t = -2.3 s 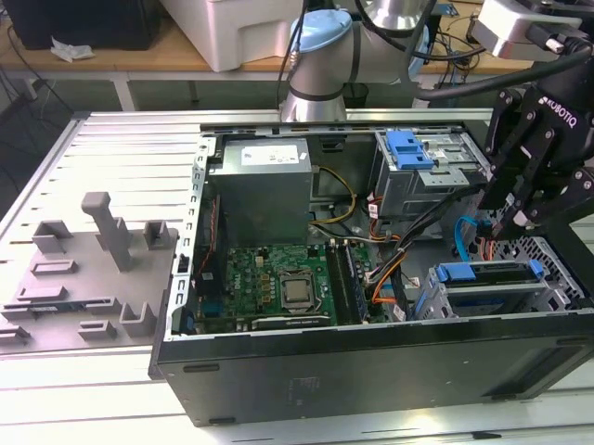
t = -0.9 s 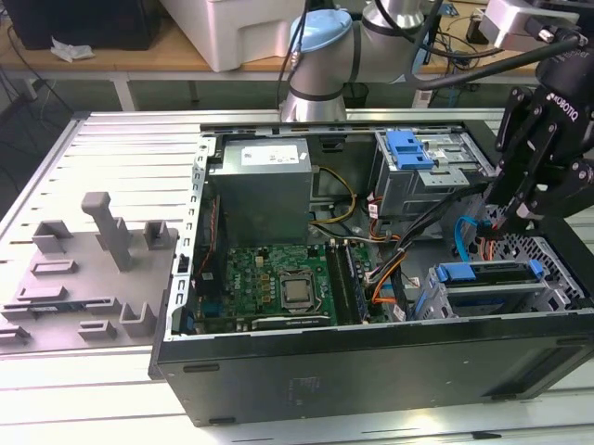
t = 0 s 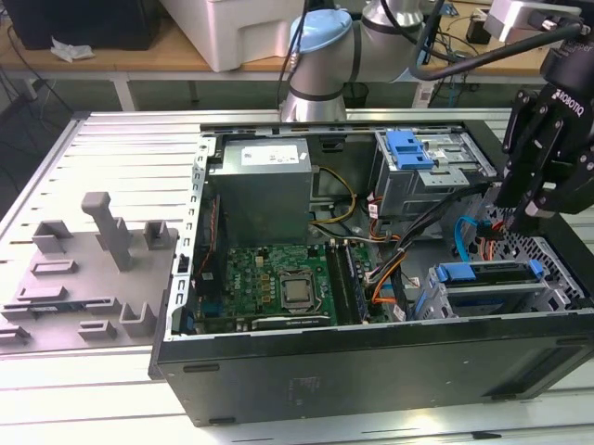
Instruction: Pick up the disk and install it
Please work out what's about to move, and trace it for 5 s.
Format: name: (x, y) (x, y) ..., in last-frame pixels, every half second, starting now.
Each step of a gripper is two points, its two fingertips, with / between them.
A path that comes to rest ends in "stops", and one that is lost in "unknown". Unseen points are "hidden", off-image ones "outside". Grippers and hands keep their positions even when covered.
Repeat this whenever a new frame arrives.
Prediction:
gripper: (504, 202)/(518, 226) (506, 198)/(519, 220) (506, 192)/(519, 213) (506, 186)/(518, 206) (510, 181)/(522, 200) (514, 179)/(526, 197) (510, 177)/(523, 193) (512, 177)/(525, 192) (513, 182)/(527, 196) (511, 183)/(525, 196) (510, 186)/(524, 199)

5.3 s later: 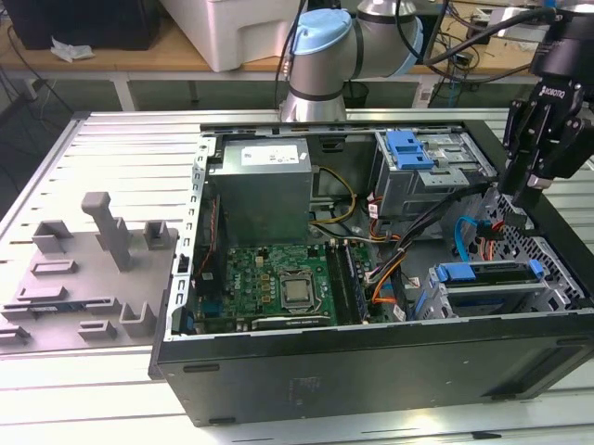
gripper: (510, 188)/(524, 200) (509, 191)/(523, 203) (509, 194)/(523, 206) (510, 195)/(524, 206) (510, 195)/(524, 206) (510, 196)/(524, 207) (510, 196)/(524, 207) (510, 196)/(524, 207) (509, 198)/(524, 209) stops

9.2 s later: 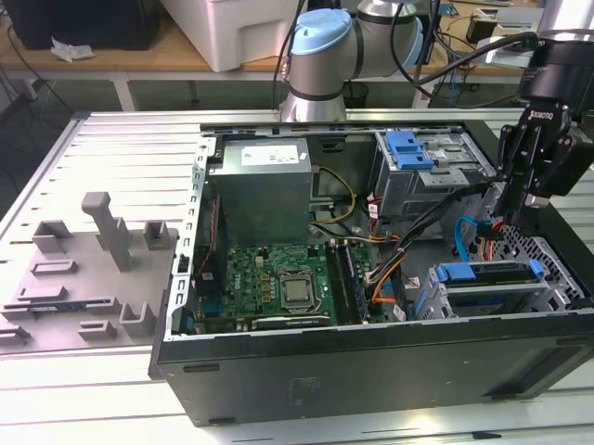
black SATA power connector: (513, 221) (513, 221) (513, 221) (514, 222) (513, 224) (510, 224) (506, 224) (502, 224) stops
gripper: (509, 212)/(524, 221) (509, 212)/(524, 221) (509, 212)/(525, 221) (512, 214)/(521, 220) (515, 216)/(518, 219) (514, 216)/(518, 219) (505, 217)/(509, 219) (501, 215)/(505, 217) stops

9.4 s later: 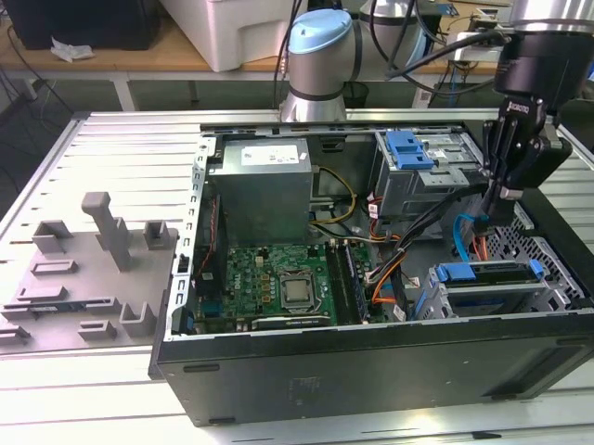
black SATA power connector: (497, 220) (498, 221) (500, 223) (501, 225) (501, 226) (500, 227) (500, 228) (502, 227) (505, 227) stops
gripper: (497, 211)/(500, 213) (499, 213)/(502, 215) (499, 213)/(502, 216) (502, 217)/(505, 220) (506, 222)/(509, 224) (505, 224)/(509, 227) (501, 221)/(504, 225) (504, 219)/(507, 223) (508, 220)/(511, 224) stops

